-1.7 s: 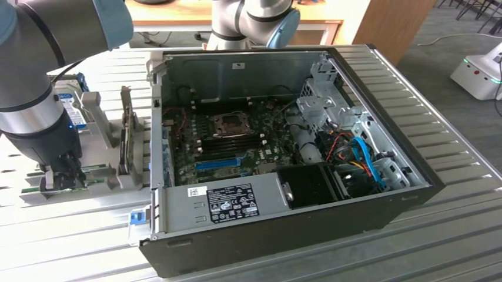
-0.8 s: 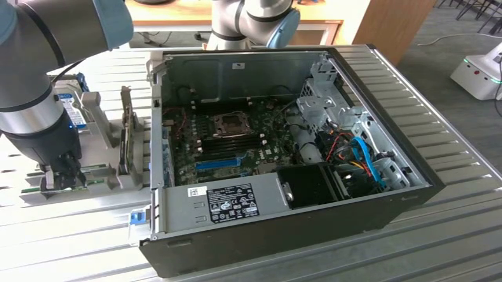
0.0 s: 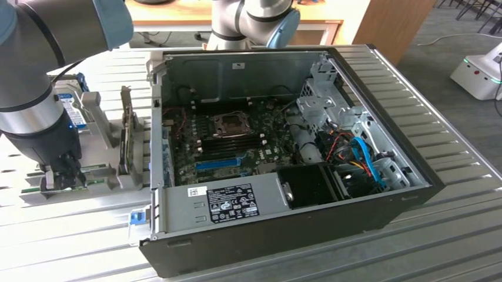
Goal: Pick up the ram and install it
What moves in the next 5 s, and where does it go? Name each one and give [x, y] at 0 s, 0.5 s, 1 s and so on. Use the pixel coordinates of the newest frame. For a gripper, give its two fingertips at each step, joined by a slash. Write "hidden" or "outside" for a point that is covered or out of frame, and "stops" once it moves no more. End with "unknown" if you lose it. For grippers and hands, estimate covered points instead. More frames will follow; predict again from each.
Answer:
green RAM stick: [64, 188] [63, 187] [62, 185] [61, 184] [59, 180] [57, 177] [54, 173] [51, 168] [47, 163] [43, 158] [40, 153]
black robot gripper: [66, 188]/[67, 186] [65, 186]/[66, 184] [64, 184]/[65, 182] [63, 182]/[64, 180] [61, 179]/[62, 176] [58, 175]/[59, 172] [56, 171]/[57, 168] [53, 166]/[53, 164] [49, 161]/[49, 158] [45, 156]/[46, 153] [42, 151]/[43, 148]

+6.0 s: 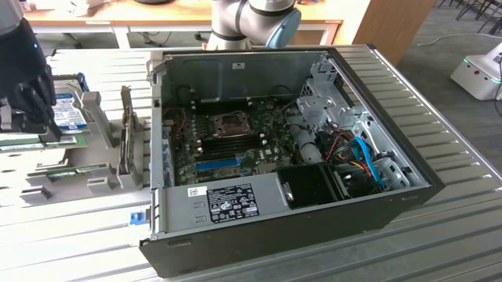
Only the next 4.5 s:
green RAM stick: [33, 143] [29, 138] [26, 133] [22, 128] [19, 123] [15, 119] [12, 114] [8, 110] [11, 109] [17, 108]
black robot gripper: [35, 140]/[36, 138] [32, 135]/[33, 133] [29, 130]/[29, 128] [25, 125]/[26, 122] [22, 120]/[23, 117] [19, 115]/[19, 112] [16, 110]/[16, 107] [12, 106]/[13, 104] [14, 105]/[15, 102] [21, 104]/[21, 102]

